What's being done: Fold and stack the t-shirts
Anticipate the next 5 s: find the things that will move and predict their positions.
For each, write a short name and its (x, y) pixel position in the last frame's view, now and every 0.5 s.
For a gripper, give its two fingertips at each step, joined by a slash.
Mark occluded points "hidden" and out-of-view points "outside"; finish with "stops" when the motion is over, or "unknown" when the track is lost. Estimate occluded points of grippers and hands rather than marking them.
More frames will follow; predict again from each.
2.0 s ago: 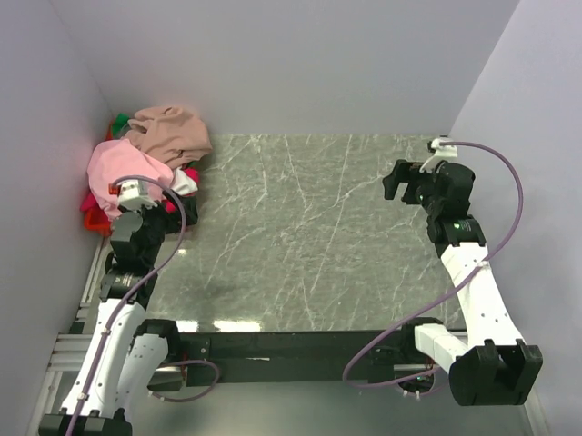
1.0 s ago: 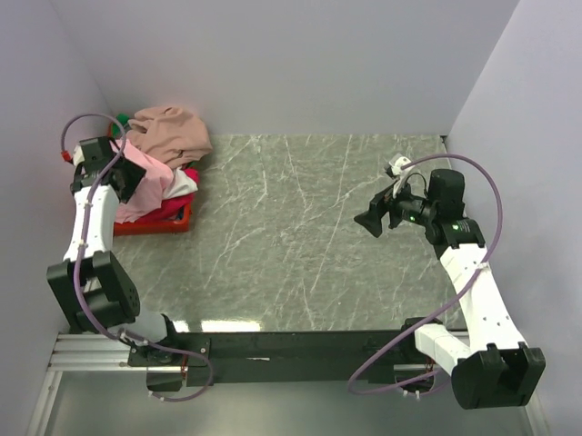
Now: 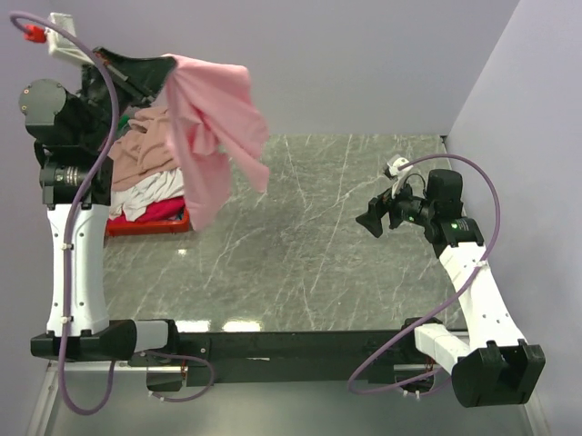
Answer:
pink t-shirt: (212, 133) (260, 188) (308, 243) (308, 244) (308, 244) (308, 244) (308, 243) (303, 233) (299, 216) (310, 222) (315, 243)
robot's left gripper: (173, 58)/(173, 58) (277, 123)/(277, 123) (306, 215)/(327, 221) (233, 222)/(257, 219) (232, 248)/(250, 237) (238, 253)/(253, 242) (246, 244)/(255, 238) (250, 223)/(250, 223) (215, 159)/(215, 159) (192, 157)/(192, 157) (239, 166)/(239, 166)
robot's right gripper: (357, 217)/(377, 198) (373, 210)/(396, 193) (371, 213)/(393, 196) (339, 252)/(345, 226) (303, 311)/(295, 287) (295, 299)/(291, 280) (297, 285)/(297, 285) (329, 243)/(329, 243) (368, 163)/(368, 163) (430, 145)/(430, 145) (405, 164)/(405, 164)

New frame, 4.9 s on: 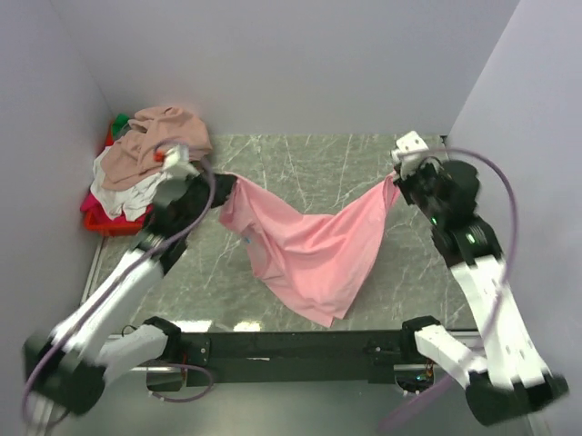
pink t-shirt: (314, 247) (322, 211) (322, 211) (322, 211) (323, 209) (325, 208) (327, 207) (331, 222) (330, 244) (327, 252) (327, 253)
robot's left gripper: (234, 175)/(234, 175) (245, 161)/(263, 150) (254, 240)/(272, 234) (269, 248)/(286, 242) (285, 266)/(301, 263) (313, 267)/(331, 271) (328, 267)/(333, 270) (311, 304)/(311, 304) (279, 344)/(279, 344) (270, 320)/(287, 326) (258, 206)/(276, 209)
robot's right gripper: (401, 169)/(401, 169) (392, 188)/(415, 177) (325, 252)/(333, 238) (326, 262)/(333, 252) (336, 241)/(336, 241) (353, 207)/(353, 207) (361, 194)/(361, 194) (368, 154)/(368, 154) (377, 140)/(377, 140) (376, 151)/(395, 143) (358, 208)/(370, 194)

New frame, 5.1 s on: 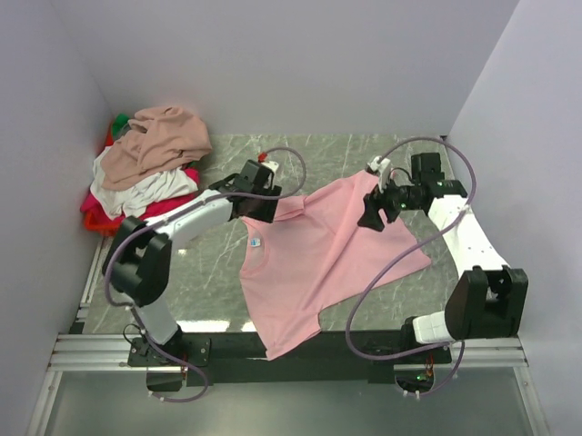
robot's left gripper: (255, 211)/(272, 216) (253, 210)/(261, 210) (261, 217)/(269, 216) (265, 212)/(265, 212) (256, 209)/(265, 208) (256, 217)/(264, 216) (266, 212)/(266, 212) (259, 151)/(264, 147) (242, 176)/(253, 170) (251, 269)/(262, 265) (244, 248)/(256, 244)
robot's right gripper: (358, 223)/(369, 208) (357, 231)/(367, 216) (360, 229)/(370, 215) (360, 229)/(370, 215) (362, 228)/(372, 215) (364, 228)/(374, 215) (366, 228)/(377, 215) (368, 224)/(378, 212) (379, 212)/(393, 206) (400, 246)/(415, 242) (413, 257)/(413, 257)

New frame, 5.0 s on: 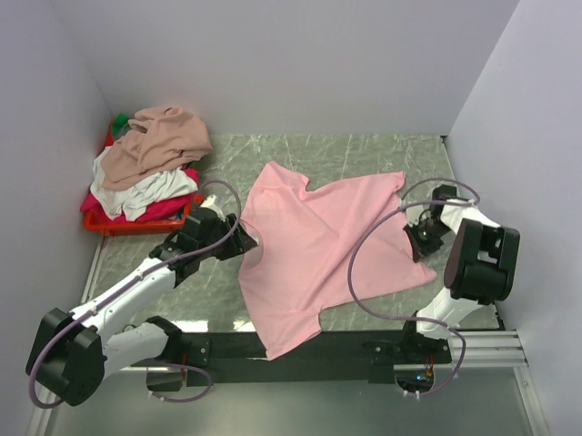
pink t-shirt: (326, 251) (332, 254) (332, 254) (332, 254) (332, 254) (332, 254) (334, 256) (336, 257) (334, 258) (327, 261) (328, 259)
robot's left gripper: (244, 247)/(256, 243) (237, 218)/(256, 211) (243, 141)/(258, 136) (256, 172)/(268, 168) (252, 174)/(266, 170) (243, 161)/(257, 157) (250, 165)/(264, 161) (275, 166)/(289, 163) (281, 174)/(281, 174) (260, 182)/(261, 181) (250, 170)/(260, 166)
robot's right gripper: (416, 261)/(416, 261) (425, 246)/(438, 240) (401, 185)/(413, 186) (401, 181)/(413, 183) (407, 189)/(420, 191) (413, 198)/(415, 198) (426, 218)/(426, 218) (432, 221)/(432, 221) (427, 221)/(427, 221) (416, 203)/(416, 203) (410, 196)/(416, 196)

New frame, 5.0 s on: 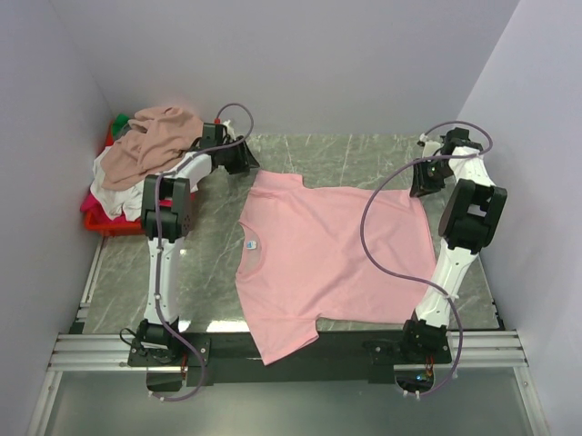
pink t-shirt: (328, 259) (328, 259) (328, 259) (328, 259) (328, 259) (328, 259) (334, 243) (336, 184) (319, 149) (319, 211) (321, 238)
robot's left gripper: (250, 170)/(260, 166) (258, 171)/(266, 169) (264, 171)/(265, 171) (265, 170)/(265, 170) (265, 170)/(265, 170) (266, 170)/(266, 170) (256, 167)/(256, 167) (222, 84)/(222, 84) (129, 31)/(129, 31) (195, 63)/(195, 63) (252, 149)/(252, 149)
robot's right gripper: (411, 196)/(416, 196) (411, 191)/(416, 192) (415, 186)/(422, 187) (414, 190)/(421, 190) (409, 190)/(416, 190) (411, 189)/(411, 189) (412, 191)/(412, 191) (474, 85)/(474, 85) (540, 93)/(540, 93) (465, 120)/(465, 120) (406, 171)/(406, 171)

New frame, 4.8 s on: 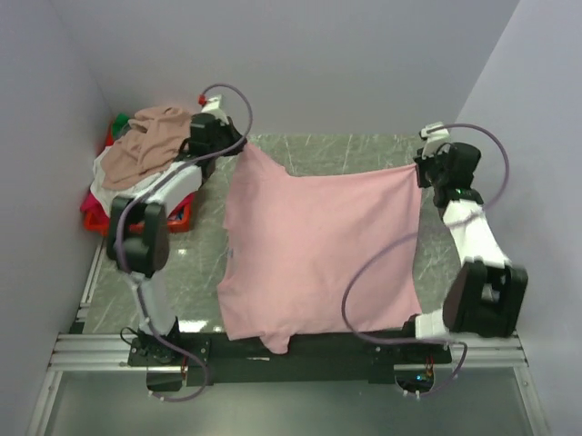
pink t-shirt: (319, 250) (324, 220) (324, 217) (324, 217) (324, 218) (324, 220) (324, 222) (325, 225) (325, 227) stops
robot's left gripper: (246, 139)/(246, 139) (249, 127)/(249, 127) (249, 132)/(249, 132) (251, 141)/(251, 141) (248, 145)/(248, 145) (248, 150)/(248, 150) (253, 158)/(253, 158) (253, 165)/(253, 165) (254, 175)/(254, 175) (259, 182)/(259, 182) (254, 198)/(261, 197)
robot's right gripper: (417, 166)/(417, 166) (402, 155)/(402, 155) (405, 147)/(405, 147) (402, 147)/(402, 147) (402, 147)/(402, 147) (405, 153)/(405, 153) (407, 154)/(407, 154) (408, 154)/(408, 154) (407, 170)/(417, 167) (407, 173)/(427, 165) (396, 182)/(416, 173)

